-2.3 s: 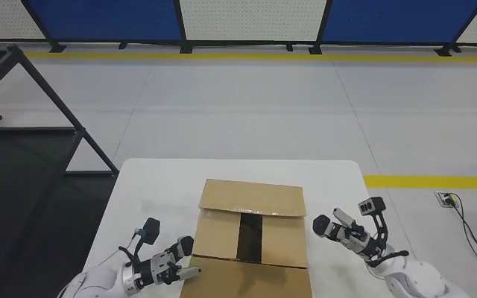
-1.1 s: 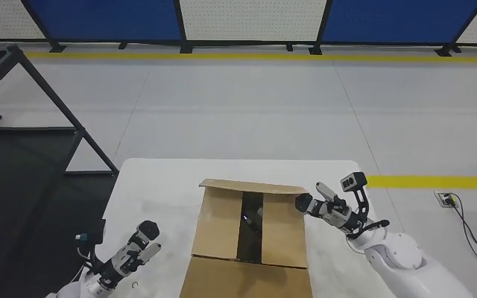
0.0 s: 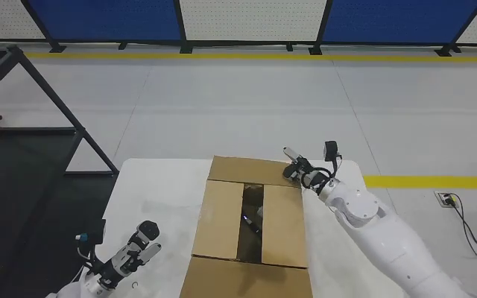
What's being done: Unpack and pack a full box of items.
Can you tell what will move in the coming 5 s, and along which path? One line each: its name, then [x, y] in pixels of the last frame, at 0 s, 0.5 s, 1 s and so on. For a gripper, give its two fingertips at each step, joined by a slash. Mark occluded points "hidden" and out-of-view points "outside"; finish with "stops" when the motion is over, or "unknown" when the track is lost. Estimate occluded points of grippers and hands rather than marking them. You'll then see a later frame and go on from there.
brown cardboard box: [250, 229] [250, 228] [250, 227] [250, 227] [250, 227] [250, 227] [256, 226] [259, 226] [259, 226] [259, 226] [263, 226]
robot's left gripper: [153, 223]/[158, 247] [153, 223]/[158, 247] [157, 210]/[164, 239] [202, 205]/[215, 226] [213, 212]/[227, 228] [245, 219]/[262, 224] [263, 221]/[286, 223] [284, 213]/[309, 219] [305, 205]/[333, 212] [303, 203]/[332, 208] [322, 202]/[354, 207]
robot's right gripper: [285, 148]/[287, 170] [279, 147]/[286, 171] [309, 146]/[296, 163] [356, 181]/[326, 188] [356, 187]/[327, 196] [364, 197]/[330, 206] [381, 213]/[339, 218] [418, 230]/[359, 225] [463, 233]/[390, 227] [471, 230]/[394, 223] outside/[428, 230]

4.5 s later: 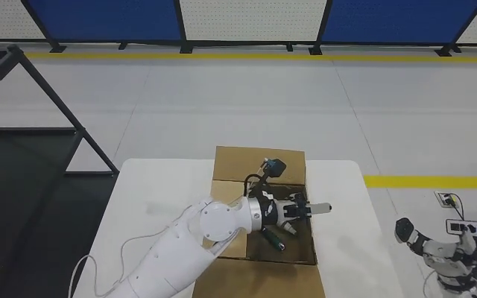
robot's left gripper: [303, 203]/[332, 208] [322, 202]/[354, 207] [332, 211]/[366, 214] [328, 200]/[356, 197] [323, 183]/[345, 180] [248, 165]/[257, 173] [231, 176]/[239, 189] [186, 170]/[183, 175] [136, 200]/[119, 200] [135, 201]/[117, 200] [128, 213]/[112, 208]
robot's right gripper: [471, 230]/[394, 223] outside/[428, 230] outside/[415, 241] [411, 241]/[363, 241] [382, 239]/[353, 243] [359, 235]/[345, 246] [363, 233]/[345, 244] [339, 235]/[330, 245] [344, 229]/[334, 236] [287, 230]/[295, 228] [256, 222]/[271, 223]

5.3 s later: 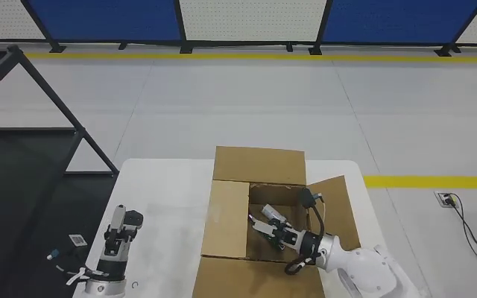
brown cardboard box: [266, 226] [266, 226] [266, 225] [265, 225] [262, 224] [256, 221] [250, 218] [243, 218] stops
small white bottle: [278, 218] [278, 218] [278, 218] [278, 218] [276, 217] [272, 213] [269, 209] stops
green-handled ratchet wrench: [263, 229] [263, 229] [263, 229] [263, 229] [261, 227] [258, 223] [254, 220] hidden hidden hidden hidden
robot's left gripper: [132, 213]/[119, 207] [140, 222]/[131, 214] [151, 225]/[145, 218] [159, 232]/[154, 232] [175, 242]/[182, 251] [173, 240]/[185, 247] [116, 228]/[96, 229] [82, 238]/[49, 241] [102, 236]/[71, 238] [145, 236]/[129, 230] [150, 237]/[135, 228]
robot's right gripper: [254, 224]/[270, 227] [239, 220]/[251, 228] [231, 219]/[237, 220] [209, 223]/[211, 218] [204, 227]/[201, 223] [197, 219]/[195, 216] [185, 225]/[191, 216] [156, 230]/[179, 215] [152, 233]/[180, 218] [155, 228]/[181, 215] [170, 212]/[193, 199]

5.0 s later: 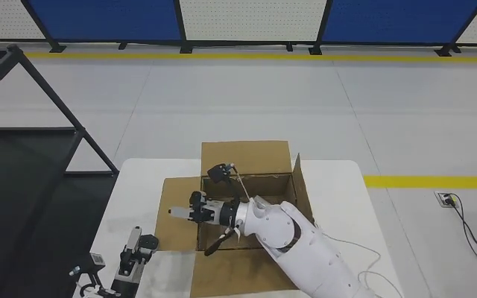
robot's left gripper: [150, 237]/[135, 228] [155, 233]/[144, 224] [160, 231]/[150, 221] [165, 232]/[158, 221] [165, 229]/[160, 218] [156, 226]/[145, 216] [145, 224]/[123, 217] [147, 223]/[123, 217] [140, 229]/[110, 225] stops
robot's right gripper: [170, 212]/[193, 199] [247, 191]/[265, 186] [293, 189]/[308, 195] [298, 196]/[315, 208] [300, 209]/[313, 218] [272, 205]/[290, 200] [241, 205]/[265, 197] [226, 216]/[260, 197] [239, 214]/[270, 189] [241, 220]/[270, 193] [249, 222]/[275, 197]

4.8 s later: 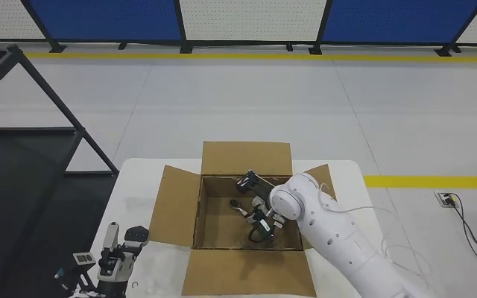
small white bottle: [267, 209] [266, 208] [264, 209] [263, 209] [257, 205] [246, 198] [248, 189] [260, 181] [298, 177] [357, 193] [354, 218]
robot's right gripper: [246, 222]/[274, 196] [255, 216]/[272, 201] [257, 217]/[272, 205] [261, 217]/[269, 210] [253, 210]/[261, 203] [239, 203]/[246, 195] [246, 196]/[256, 188] [240, 197]/[249, 189] [300, 172]/[308, 166] [361, 189]/[368, 191] [345, 223]/[352, 228]

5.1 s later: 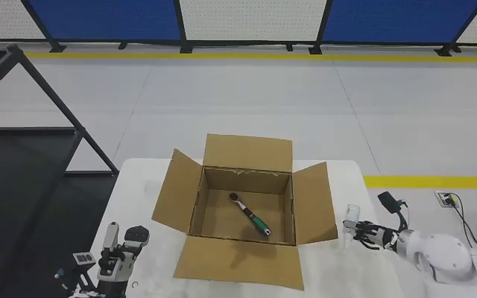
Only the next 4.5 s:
small white bottle: [350, 223] [346, 230] [345, 238] [346, 240] [346, 240] [346, 240] [346, 240] [346, 240] hidden hidden
robot's left gripper: [140, 229]/[110, 225] [140, 229]/[110, 225] [140, 229]/[110, 225] [140, 229]/[110, 225] [140, 229]/[110, 225] [140, 229]/[110, 225] [140, 229]/[110, 225] [123, 225]/[93, 219] [111, 232]/[73, 228] [111, 232]/[73, 227]
robot's right gripper: [345, 223]/[351, 228] [340, 233]/[349, 238] [338, 239]/[348, 244] [334, 229]/[360, 242] [339, 198]/[375, 210] [298, 175]/[340, 172] [298, 175]/[340, 172] [241, 192]/[277, 162] [226, 215]/[255, 186] [225, 211]/[254, 184]

